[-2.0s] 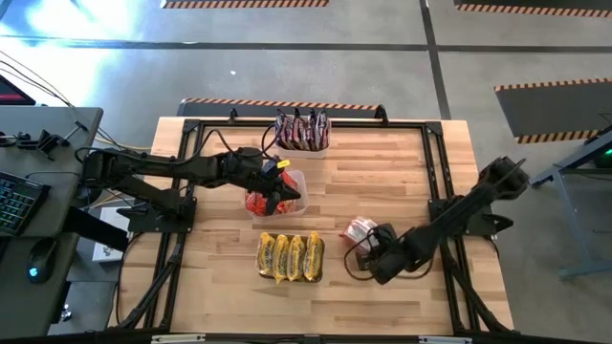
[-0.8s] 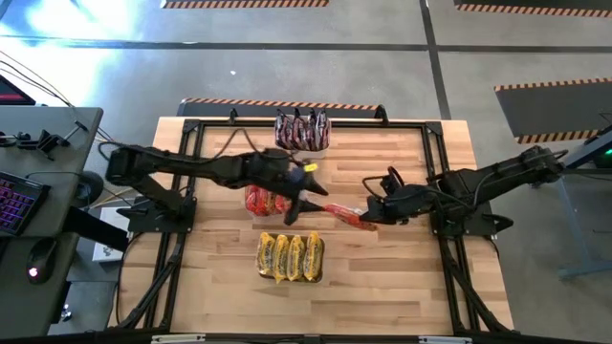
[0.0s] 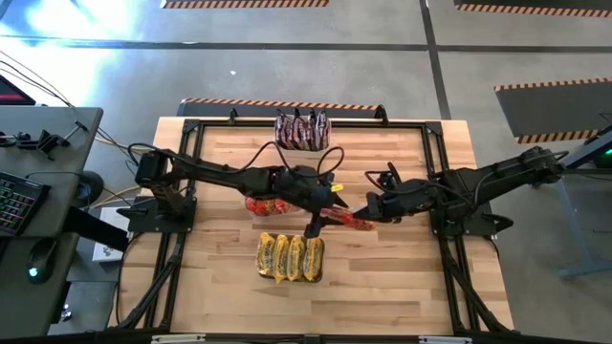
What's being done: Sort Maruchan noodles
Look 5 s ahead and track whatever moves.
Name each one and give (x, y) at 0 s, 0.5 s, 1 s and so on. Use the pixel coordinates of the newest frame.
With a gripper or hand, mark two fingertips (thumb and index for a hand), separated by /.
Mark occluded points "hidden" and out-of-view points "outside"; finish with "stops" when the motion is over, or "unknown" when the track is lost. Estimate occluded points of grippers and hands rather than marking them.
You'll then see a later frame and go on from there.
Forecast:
red noodle packet: (346, 218) (343, 210) (325, 187) (304, 171) (302, 178) (301, 185) (299, 188) stops
robot's left gripper: (347, 208)/(343, 224) (344, 207)/(343, 213) (326, 179)/(326, 180) (297, 171)/(298, 171) (288, 178)/(288, 178) (294, 185)/(294, 185) (291, 187)/(292, 187) (295, 188)/(297, 187) (293, 182)/(302, 182) (267, 192)/(269, 193) (301, 181)/(301, 181)
robot's right gripper: (354, 215)/(354, 215) (351, 214)/(353, 215) (364, 190)/(367, 188) (392, 174)/(392, 174) (391, 174)/(391, 174) (389, 178)/(389, 178) (389, 176)/(389, 176) (388, 175)/(388, 175) (387, 174)/(387, 174) (385, 172)/(385, 172) (357, 171)/(357, 171)

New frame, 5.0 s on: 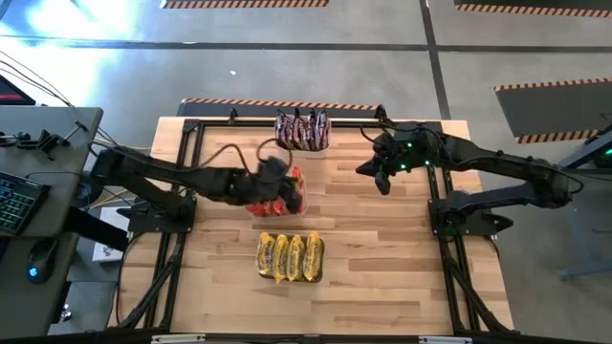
red noodle packet: (298, 190) (298, 190) (298, 190) (298, 190) (302, 189) (310, 187) (316, 184) stops
clear container of red packets: (276, 195) (276, 195) (276, 195) (276, 195) (281, 194) (289, 191) (295, 188) stops
robot's left gripper: (301, 181)/(301, 181) (316, 187)/(316, 187) (317, 178)/(317, 178) (238, 184)/(238, 184) (248, 204)/(248, 204) (263, 201)/(263, 201) (266, 185)/(266, 185) (256, 197)/(256, 197) (260, 208)/(260, 208) (253, 248)/(253, 248) (260, 263)/(260, 263)
robot's right gripper: (357, 171)/(357, 171) (361, 163)/(361, 163) (362, 162)/(362, 162) (362, 162)/(362, 162) (365, 162)/(365, 162) (371, 159)/(371, 159) (372, 159)/(372, 159) (360, 173)/(360, 173) (350, 187)/(350, 187) (346, 228)/(346, 228) (335, 253)/(335, 253)

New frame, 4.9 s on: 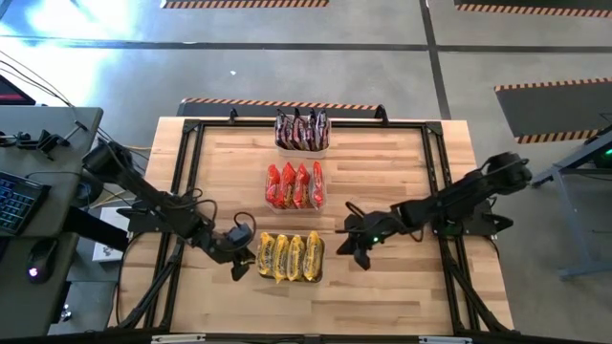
dark container of yellow packets: (291, 258) (296, 256) (298, 253) (299, 249) (300, 246) (300, 246) (300, 248) (297, 252) stops
robot's left gripper: (258, 262)/(258, 262) (268, 258)/(268, 258) (271, 253)/(271, 253) (271, 253)/(271, 253) (267, 241)/(267, 241) (262, 222)/(262, 222) (256, 216)/(256, 216) (260, 211)/(260, 211) (265, 190)/(265, 190) (262, 174)/(262, 174) (259, 174)/(259, 174)
robot's right gripper: (337, 252)/(337, 252) (332, 248)/(332, 248) (331, 243)/(331, 243) (329, 236)/(329, 236) (338, 226)/(338, 226) (332, 217)/(332, 217) (323, 224)/(323, 224) (327, 215)/(327, 215) (360, 175)/(360, 175) (371, 164)/(371, 164) (370, 173)/(370, 173)

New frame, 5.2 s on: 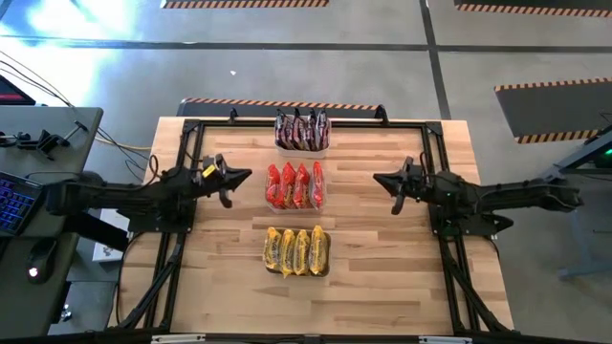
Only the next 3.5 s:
human hand: outside outside outside outside (45, 305)/(22, 284) (47, 290)/(30, 270) (50, 275)/(38, 257) (52, 264)/(45, 246)
robot's left gripper: (252, 172)/(252, 172) (242, 169)/(242, 169) (235, 160)/(235, 160) stops
robot's right gripper: (373, 175)/(373, 175) (381, 172)/(381, 172) (393, 163)/(393, 163) (387, 171)/(387, 171) stops

